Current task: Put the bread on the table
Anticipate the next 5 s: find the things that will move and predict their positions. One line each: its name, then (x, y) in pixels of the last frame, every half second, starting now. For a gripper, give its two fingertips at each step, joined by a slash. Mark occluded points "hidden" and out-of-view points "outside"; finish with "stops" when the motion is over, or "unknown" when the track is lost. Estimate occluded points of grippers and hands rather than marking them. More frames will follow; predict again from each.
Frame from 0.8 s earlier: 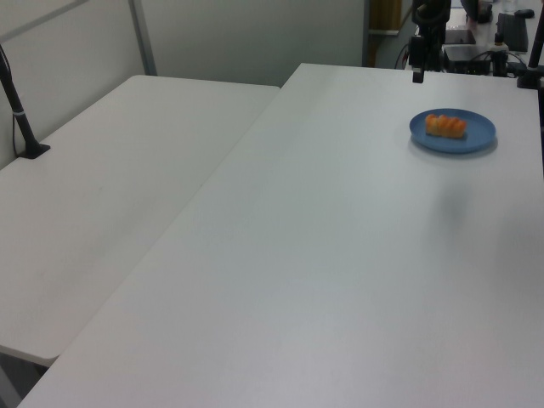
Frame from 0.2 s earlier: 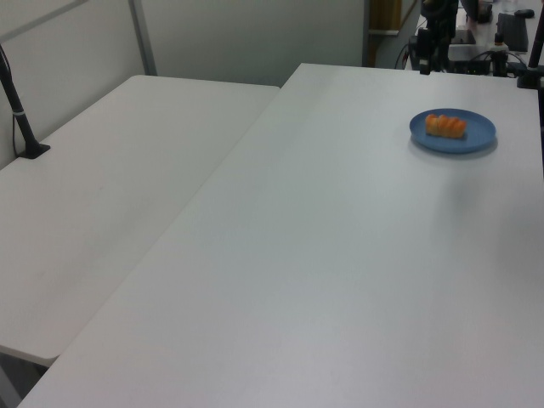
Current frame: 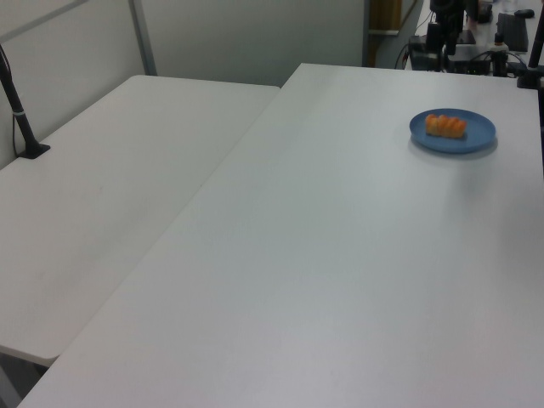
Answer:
orange bread loaf: (445, 127) (445, 127) (445, 127) (445, 126) (443, 121) (429, 97) (392, 73) (362, 107) (352, 124) stops
robot gripper: (434, 63)/(435, 53) (452, 62)/(452, 52) (451, 98)/(452, 87) (449, 123)/(450, 113) (444, 122)/(446, 116) (431, 98)/(433, 92) (395, 75)/(398, 69) (364, 109)/(367, 103) (355, 129)/(359, 118) (351, 127)/(357, 114) (352, 96)/(354, 83)

